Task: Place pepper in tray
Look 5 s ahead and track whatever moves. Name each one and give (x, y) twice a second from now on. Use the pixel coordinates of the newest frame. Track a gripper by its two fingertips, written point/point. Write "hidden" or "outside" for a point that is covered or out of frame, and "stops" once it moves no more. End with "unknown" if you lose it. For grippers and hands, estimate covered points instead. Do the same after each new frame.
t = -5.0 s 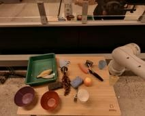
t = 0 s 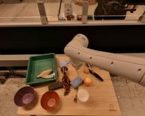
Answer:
robot's right gripper: (81, 75)/(72, 61) (81, 73)/(71, 60) (81, 71)/(71, 58) (81, 69)/(70, 57) (81, 67)/(70, 55) (80, 65)/(69, 53) (79, 63)/(68, 51) (78, 60)/(67, 49) (77, 58)/(66, 47) (77, 56)/(66, 45) (76, 54)/(66, 44)

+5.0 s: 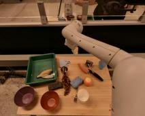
robot's right gripper: (76, 54)/(66, 44) (75, 54)/(65, 45) (74, 55)/(64, 46) (73, 57)/(64, 48) (73, 58)/(63, 49) (73, 58)/(64, 50) (73, 59)/(64, 51) (74, 59)/(64, 52) (74, 60)/(65, 52) (75, 60)/(65, 53) (75, 61)/(66, 53)

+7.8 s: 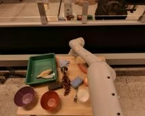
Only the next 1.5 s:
robot's right gripper: (77, 62)/(69, 54) (78, 61)/(69, 54) (79, 61)/(69, 55) (79, 62)/(69, 57)

